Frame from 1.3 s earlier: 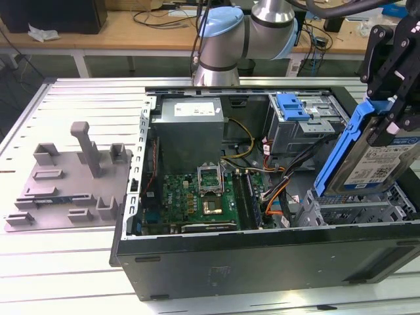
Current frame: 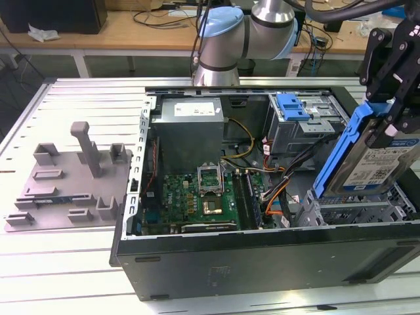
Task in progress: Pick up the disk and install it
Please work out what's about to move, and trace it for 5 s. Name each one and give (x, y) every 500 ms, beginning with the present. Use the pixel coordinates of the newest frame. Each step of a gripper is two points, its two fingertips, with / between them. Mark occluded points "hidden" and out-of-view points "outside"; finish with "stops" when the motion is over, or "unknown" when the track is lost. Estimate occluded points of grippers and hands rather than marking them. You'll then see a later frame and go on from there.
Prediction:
hard disk in blue caddy: (374, 152) (374, 153) (374, 154) (374, 155) (373, 156) (373, 157) (373, 157) (372, 158) (372, 159) stops
gripper: (363, 126)/(375, 142) (363, 127)/(374, 143) (363, 128)/(374, 144) (363, 129)/(374, 145) (363, 130)/(374, 146) (363, 131)/(374, 147) (363, 132)/(374, 148) (362, 133)/(373, 149) (362, 134)/(373, 150) (361, 135)/(372, 151) (360, 137)/(371, 153)

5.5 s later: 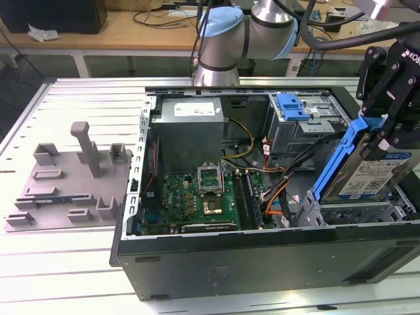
hard disk in blue caddy: (369, 163) (369, 164) (368, 165) (367, 167) (366, 168) (365, 170) (364, 171) (363, 173) (362, 175) (361, 176) (360, 177)
gripper: (359, 138)/(370, 154) (358, 139)/(369, 155) (358, 141)/(368, 157) (356, 143)/(367, 159) (355, 145)/(365, 161) (354, 146)/(364, 162) (353, 148)/(363, 165) (352, 150)/(361, 166) (351, 152)/(360, 169) (350, 154)/(359, 170) (349, 156)/(358, 172)

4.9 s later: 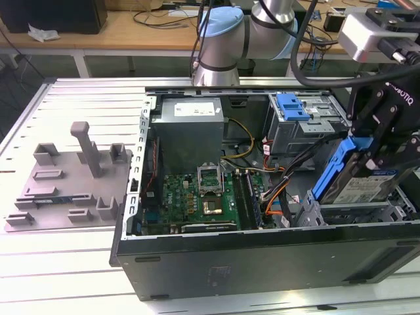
hard disk in blue caddy: (360, 177) (359, 178) (350, 192) (336, 215) stops
gripper: (349, 156)/(358, 172) (348, 157)/(358, 173) (348, 157)/(358, 175) (346, 154)/(360, 178) (346, 154)/(360, 178) (346, 154)/(360, 178) (346, 153)/(360, 177) (344, 151)/(359, 173) (343, 150)/(359, 169) (342, 147)/(359, 164) (340, 141)/(356, 155)

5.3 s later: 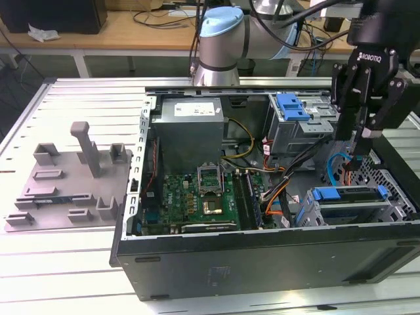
gripper: (341, 139)/(358, 152) (347, 137)/(365, 149) (366, 134)/(385, 144) (367, 127)/(385, 136) (364, 127)/(380, 136) (360, 132)/(373, 141) (357, 135)/(369, 144) (360, 138)/(371, 146) (359, 141)/(370, 148) (358, 143)/(369, 150) (356, 142)/(367, 148)

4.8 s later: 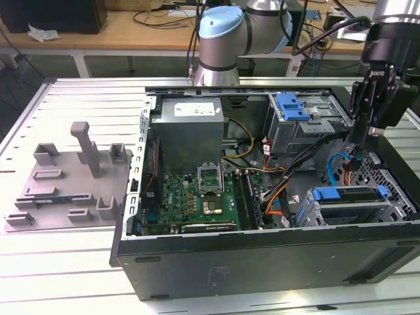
gripper: (356, 143)/(367, 149) (358, 142)/(369, 147) (358, 145)/(369, 149) (359, 145)/(371, 149) (360, 146)/(372, 150) (362, 147)/(370, 150) (361, 148)/(369, 151) stops

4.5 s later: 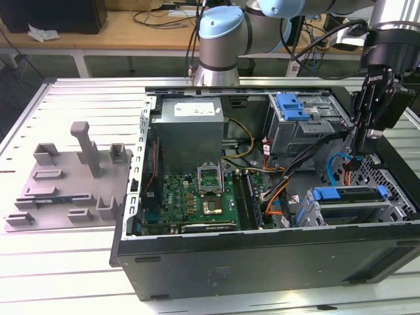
gripper: (359, 150)/(366, 152) (359, 150)/(364, 151) (359, 150)/(363, 152) (359, 150)/(362, 152) (359, 151)/(361, 151) (359, 151)/(361, 151) (360, 150)/(362, 150) (361, 151)/(362, 152) (362, 156)/(364, 157) (365, 160)/(367, 161) (366, 163)/(368, 164)

